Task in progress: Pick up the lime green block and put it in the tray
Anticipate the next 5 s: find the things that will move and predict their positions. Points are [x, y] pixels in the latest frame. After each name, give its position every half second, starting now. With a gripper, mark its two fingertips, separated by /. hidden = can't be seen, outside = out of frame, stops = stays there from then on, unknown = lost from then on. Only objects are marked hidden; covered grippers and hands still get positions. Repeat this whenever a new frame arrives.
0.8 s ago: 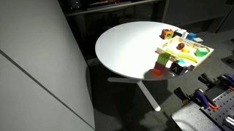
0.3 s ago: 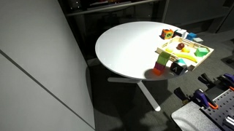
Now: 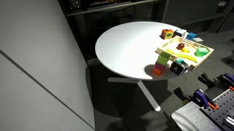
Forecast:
lime green block: [163, 58] [163, 58] [163, 58] [163, 58] [163, 58] [163, 58] [163, 58] [164, 58] [167, 54] [173, 47] [186, 40]
black robot gripper: outside [200, 24]/[205, 20] [189, 32]/[194, 27] [177, 41]/[183, 35] [169, 47]/[177, 40] [163, 54]/[172, 46] [163, 58]/[172, 50] [165, 60]/[171, 54] [168, 56]/[173, 51] [173, 49]/[180, 44] [185, 41]/[193, 38]

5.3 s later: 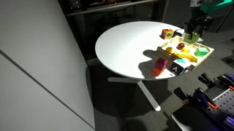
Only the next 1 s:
lime green block: [191, 38] [193, 56] [188, 57]
black robot gripper: [190, 39]/[199, 36] [190, 36]/[205, 33] [192, 33]/[209, 30]

